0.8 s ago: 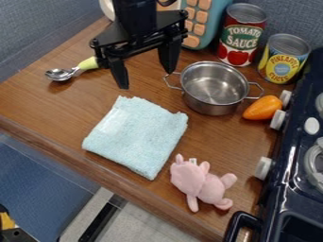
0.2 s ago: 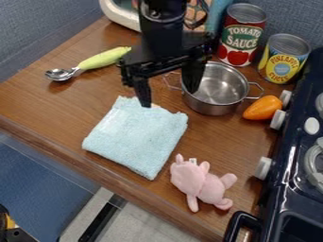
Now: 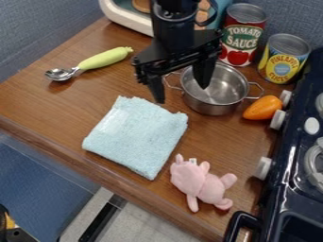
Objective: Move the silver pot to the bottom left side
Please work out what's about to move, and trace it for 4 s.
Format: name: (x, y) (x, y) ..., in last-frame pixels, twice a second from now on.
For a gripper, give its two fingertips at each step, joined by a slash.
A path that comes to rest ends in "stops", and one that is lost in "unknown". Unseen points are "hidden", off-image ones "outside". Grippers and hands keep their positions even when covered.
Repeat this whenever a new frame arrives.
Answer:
silver pot: (214, 88) (214, 88) (219, 87) (209, 70) (184, 47) (113, 67) (75, 83) (65, 91) (64, 94)
black robot gripper: (160, 103)/(204, 88) (176, 103)/(216, 93) (191, 109)/(209, 101) (178, 90)/(190, 83) (149, 69)/(159, 61) (75, 89)/(86, 81) (41, 105)/(52, 98) (31, 116)/(43, 107) (25, 120)/(47, 108)

